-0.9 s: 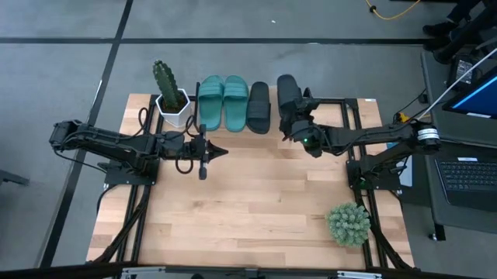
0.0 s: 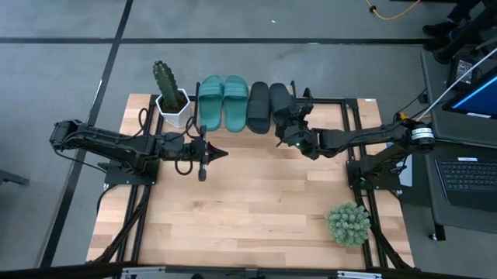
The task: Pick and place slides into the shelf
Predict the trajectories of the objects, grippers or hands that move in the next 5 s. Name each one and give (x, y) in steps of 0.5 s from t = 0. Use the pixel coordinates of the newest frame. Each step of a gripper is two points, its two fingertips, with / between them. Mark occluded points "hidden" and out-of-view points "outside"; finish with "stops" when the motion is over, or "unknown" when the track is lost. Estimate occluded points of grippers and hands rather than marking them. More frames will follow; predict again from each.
robot's left gripper: (228, 154)/(228, 154) (228, 156)/(228, 156) (228, 156)/(228, 156) (228, 156)/(228, 156) (228, 156)/(228, 156) (228, 156)/(228, 156) (218, 148)/(218, 148) (207, 145)/(207, 145) (195, 142)/(195, 142) (197, 148)/(197, 148) (197, 149)/(197, 149)
robot's right gripper: (288, 107)/(288, 107) (287, 108)/(287, 108) (286, 109)/(286, 109) (284, 114)/(284, 113) (280, 120)/(281, 115) (280, 125)/(282, 120) (285, 134)/(285, 132) (288, 146)/(288, 146) (288, 155)/(288, 154) (296, 158)/(296, 158) (308, 159)/(308, 159)

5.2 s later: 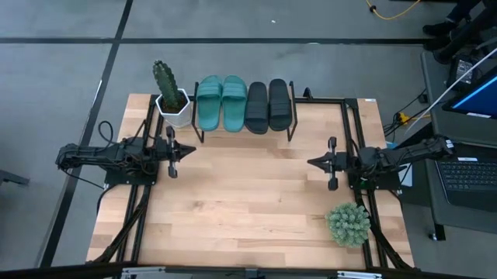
robot's right gripper: (308, 162)/(308, 162) (307, 163)/(307, 163) (307, 164)/(307, 163) (307, 163)/(307, 162) (307, 163)/(307, 162) (309, 161)/(309, 160) (312, 151)/(312, 150) stops

